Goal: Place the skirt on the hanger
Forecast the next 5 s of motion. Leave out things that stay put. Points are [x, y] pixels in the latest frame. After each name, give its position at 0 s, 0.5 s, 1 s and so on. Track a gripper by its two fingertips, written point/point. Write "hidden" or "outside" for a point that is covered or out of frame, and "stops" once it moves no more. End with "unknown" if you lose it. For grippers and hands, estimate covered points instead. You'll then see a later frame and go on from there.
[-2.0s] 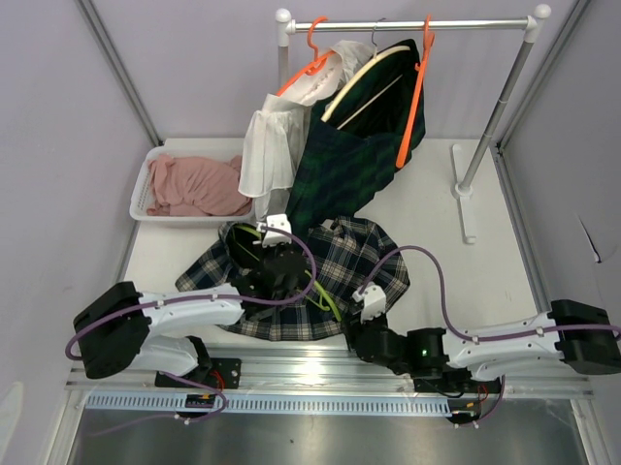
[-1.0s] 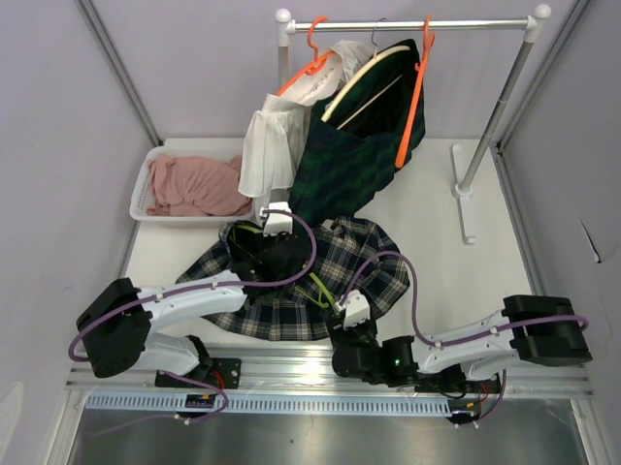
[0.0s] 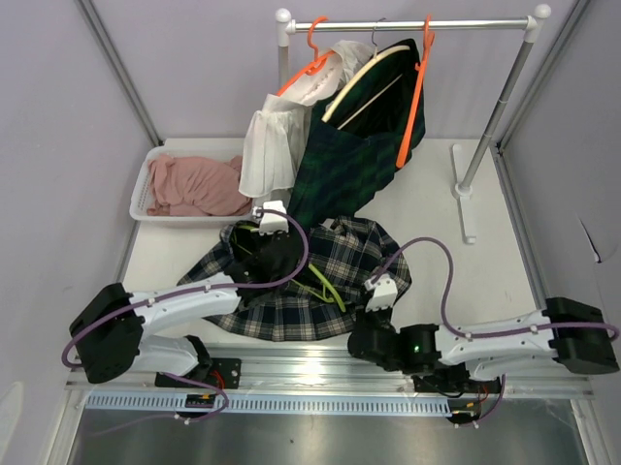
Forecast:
navy and white plaid skirt: [296, 281] [296, 281] [294, 281] [294, 282] [296, 288] [301, 291] [305, 293] [295, 289] [331, 286] [366, 290] [364, 286]
lime green hanger: [291, 262] [292, 257] [292, 256] [293, 254] [292, 260] [297, 257] [304, 252] [321, 242] [343, 241] [364, 265] [366, 282]
robot's left gripper: [273, 227]/[273, 227] [270, 219]/[270, 219] [267, 219]/[267, 219] [266, 214]/[266, 214] [271, 225]/[271, 225] [276, 222]/[276, 222] [277, 216]/[277, 216] [306, 210]/[306, 210] [322, 219]/[322, 219] [353, 261]/[353, 261] [346, 256]/[346, 256]
robot's right gripper: [357, 304]/[357, 304] [348, 304]/[348, 304] [350, 299]/[350, 299] [351, 298]/[351, 298] [361, 299]/[361, 299] [367, 287]/[367, 287] [376, 253]/[376, 253] [390, 243]/[390, 243] [415, 220]/[415, 220] [391, 215]/[391, 215] [394, 228]/[394, 228]

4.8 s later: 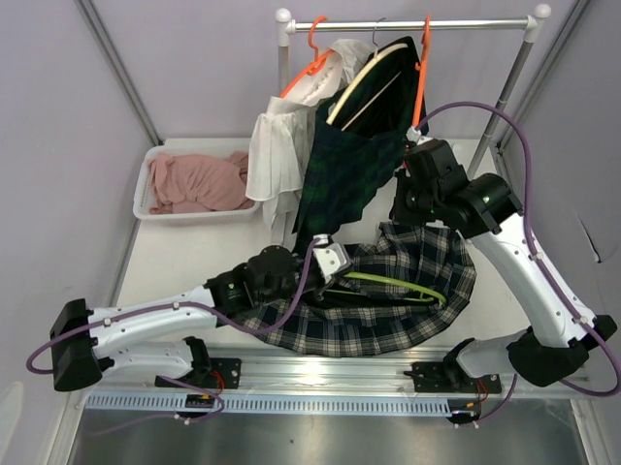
navy and white plaid skirt: [374, 294] [354, 279] [342, 270] [342, 270] [341, 270] [340, 268] [345, 267] [356, 269] [374, 274] [391, 276] [385, 281]
lime green hanger: [373, 288] [359, 276] [351, 268] [351, 268] [351, 267] [352, 264] [354, 253] [360, 247] [370, 244] [375, 243] [372, 254]
robot's left gripper: [353, 267]/[353, 267] [338, 250]/[338, 250] [338, 250]/[338, 250] [337, 250]/[337, 250] [337, 250]/[337, 250] [338, 250]/[338, 250] [335, 235]/[335, 235] [337, 235]/[337, 235] [339, 237]/[339, 237] [347, 235]/[347, 235] [359, 249]/[359, 249]
robot's right gripper: [392, 215]/[392, 215] [416, 250]/[423, 251] [417, 279]/[425, 281] [413, 277]/[424, 282] [416, 264]/[424, 268] [420, 267]/[420, 267] [428, 252]/[428, 252] [424, 253]/[424, 253] [430, 235]/[430, 235] [443, 220]/[443, 220] [430, 218]/[430, 218]

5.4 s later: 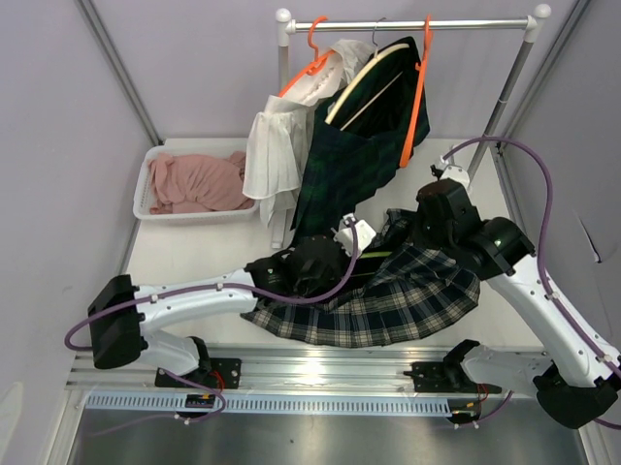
navy and white plaid skirt: [373, 286] [356, 287] [341, 288] [339, 293] [339, 295] [337, 297] [349, 297] [377, 290] [420, 261] [450, 234] [460, 199]
lime green hanger: [367, 265] [356, 249] [346, 235] [337, 238] [333, 242] [335, 246] [349, 241] [383, 229] [439, 200] [468, 166] [480, 125]
robot's left gripper: [354, 250]/[354, 250] [355, 220]/[355, 220] [342, 211]/[342, 211] [339, 213]/[339, 213] [348, 219]/[348, 219] [347, 221]/[347, 221] [351, 219]/[352, 220] [336, 180]/[349, 201] [309, 166]/[324, 188] [306, 178]/[322, 198] [303, 191]/[318, 211]
robot's right gripper: [412, 229]/[412, 229] [413, 220]/[413, 220] [404, 248]/[406, 248] [376, 237]/[396, 230] [333, 230]/[352, 209] [335, 248]/[349, 230] [348, 243]/[351, 239] [396, 231]/[400, 230] [445, 203]/[450, 203] [478, 166]/[483, 167] [488, 122]/[492, 123]

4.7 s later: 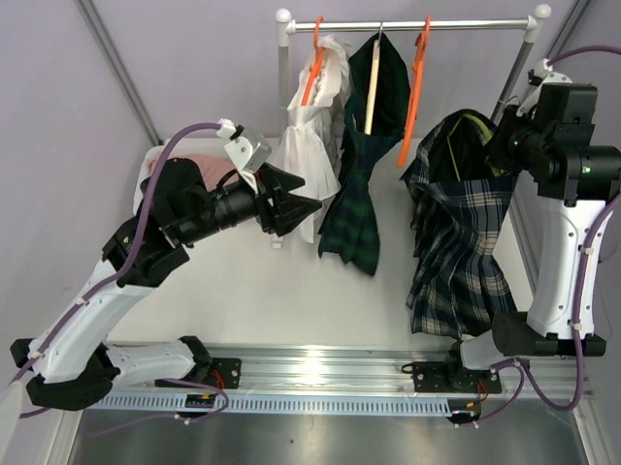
navy and white plaid skirt: [460, 225] [461, 180] [463, 162] [465, 154] [465, 157] [465, 140] [462, 133] [466, 136] [482, 142] [487, 134] [483, 138]
lime green hanger: [476, 153] [483, 104] [481, 79] [482, 73] [479, 80] [489, 64] [485, 62] [486, 66] [491, 71] stops
robot's left gripper: [305, 182]/[321, 201] [303, 196]/[318, 216] [302, 200]/[317, 219] [303, 200]/[317, 219] [306, 200]/[321, 219] [308, 202]/[322, 220] [308, 204]/[322, 222] [308, 205]/[323, 224] [303, 200]/[320, 218] [227, 166]/[254, 166] [180, 191]/[203, 177]
robot's right gripper: [485, 151]/[490, 152] [492, 101]/[497, 101] [492, 79]/[496, 80] [492, 73]/[496, 73] [486, 82]/[490, 82] [503, 61]/[508, 62] [490, 59]/[494, 60] [487, 62]/[504, 66] [500, 69]/[540, 85] [459, 160]/[492, 175] [402, 206]/[434, 211]

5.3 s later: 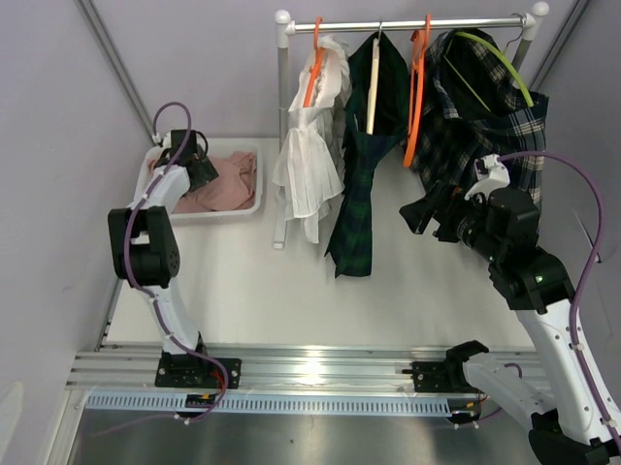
pink skirt: [201, 183] [203, 183] [211, 180] [216, 177] [268, 239] [317, 296] [325, 299] stops
robot's left gripper: [186, 193]/[209, 180] [206, 197]/[206, 197] [207, 157]/[207, 157] [194, 140]/[194, 140] [248, 181]/[248, 181] [337, 272]/[339, 273] [312, 256]/[337, 267] [288, 308]/[294, 308] [292, 327]/[303, 326] [302, 333]/[313, 334] [302, 329]/[317, 329]
robot's right gripper: [402, 209]/[434, 214] [398, 217]/[430, 222] [397, 213]/[428, 217] [397, 205]/[429, 206] [399, 199]/[432, 199] [404, 208]/[438, 208] [380, 243]/[411, 238] [322, 300]/[343, 285] [316, 304]/[338, 287] [308, 295]/[323, 284] [310, 300]/[323, 290]

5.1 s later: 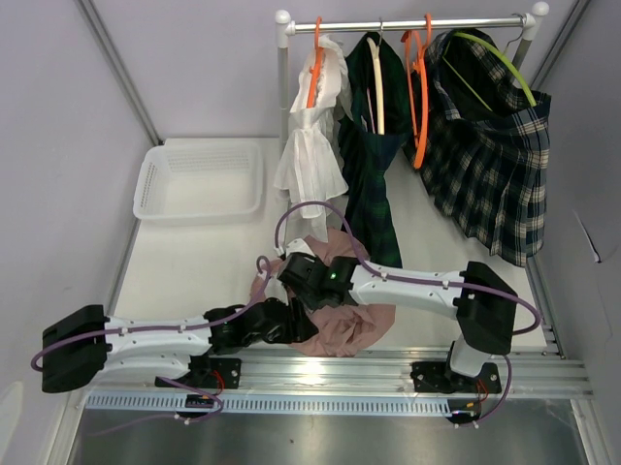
pink skirt: [325, 296] [325, 296] [326, 296] [327, 295] [329, 298] [323, 301] [323, 301] [324, 301] [322, 301] [321, 299] [326, 282]
robot's left gripper: [302, 329]/[317, 329] [309, 324]/[316, 324] [311, 316]/[311, 316] [303, 318]/[303, 318] [294, 316]/[294, 316] [294, 295]/[294, 295] [284, 334]/[284, 334] [284, 334]/[284, 334] [281, 326]/[281, 326] [276, 305]/[276, 305] [271, 242]/[271, 242]
robot's right gripper: [312, 299]/[325, 289] [317, 289]/[327, 283] [329, 283]/[337, 279] [315, 289]/[334, 279] [342, 279]/[342, 279] [346, 272]/[355, 270] [297, 285]/[310, 279] [307, 284]/[313, 281] [327, 274]/[327, 274] [368, 255]/[368, 255] [407, 225]/[407, 225]

